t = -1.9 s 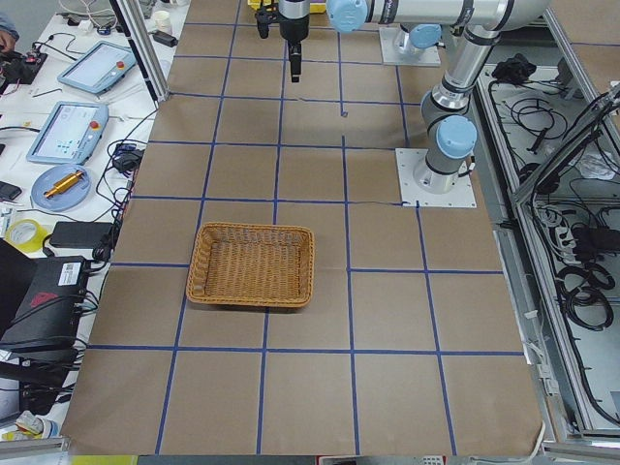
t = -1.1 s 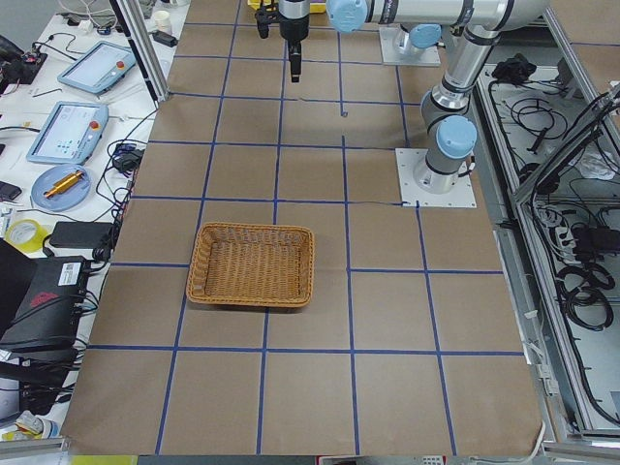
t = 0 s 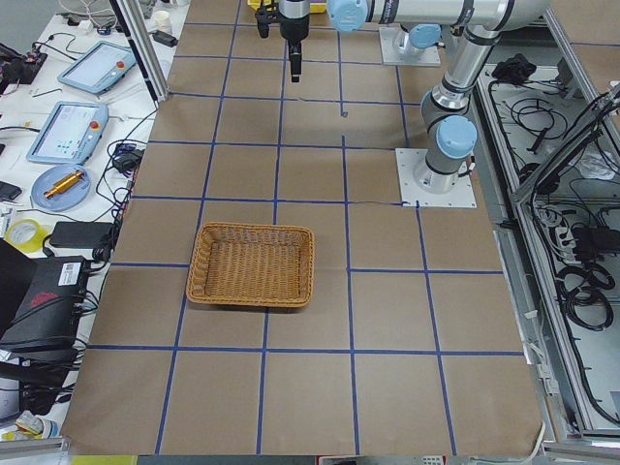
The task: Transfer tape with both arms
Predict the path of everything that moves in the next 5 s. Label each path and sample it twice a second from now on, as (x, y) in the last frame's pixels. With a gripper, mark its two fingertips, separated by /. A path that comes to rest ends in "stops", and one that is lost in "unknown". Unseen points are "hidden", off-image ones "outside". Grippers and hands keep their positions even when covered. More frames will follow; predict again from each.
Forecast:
robot's right gripper: outside outside outside outside outside (290, 1)/outside (294, 6)/outside (296, 9)/outside (295, 2)/outside outside (269, 2)/outside

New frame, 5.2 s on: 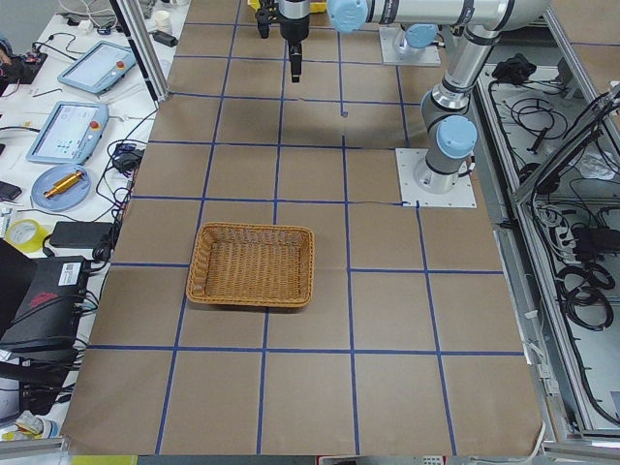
robot's left gripper: (296, 83)/(294, 63) (296, 83)/(294, 63) (296, 83)/(294, 63) (296, 83)/(294, 63) (287, 80)/(285, 60) (283, 82)/(284, 64) (279, 93)/(282, 75) (269, 101)/(272, 85) (269, 108)/(271, 92) (272, 113)/(275, 99) (272, 107)/(273, 103)
robot's right gripper: (268, 22)/(269, 19) (267, 74)/(269, 71) (272, 97)/(274, 94) (272, 98)/(276, 91) (262, 57)/(268, 44) (260, 13)/(262, 1) outside outside outside outside outside

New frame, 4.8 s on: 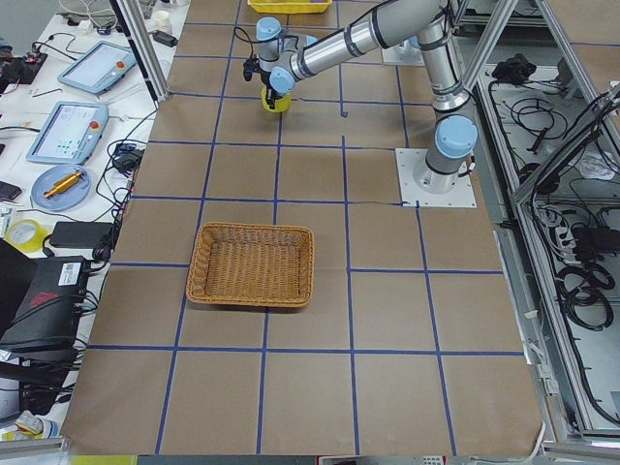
yellow tape roll: (276, 99) (263, 107) (250, 116) (250, 152) (251, 196) (253, 239) (253, 254) stops
robot's left gripper: (273, 110)/(274, 103) (266, 106)/(267, 102) (248, 123)/(249, 119) (243, 181)/(245, 175) (243, 242)/(245, 236) (247, 263)/(249, 257) (248, 269)/(250, 263) (245, 271)/(254, 249) (247, 208)/(256, 181) (274, 107)/(276, 84) (289, 73)/(288, 53)

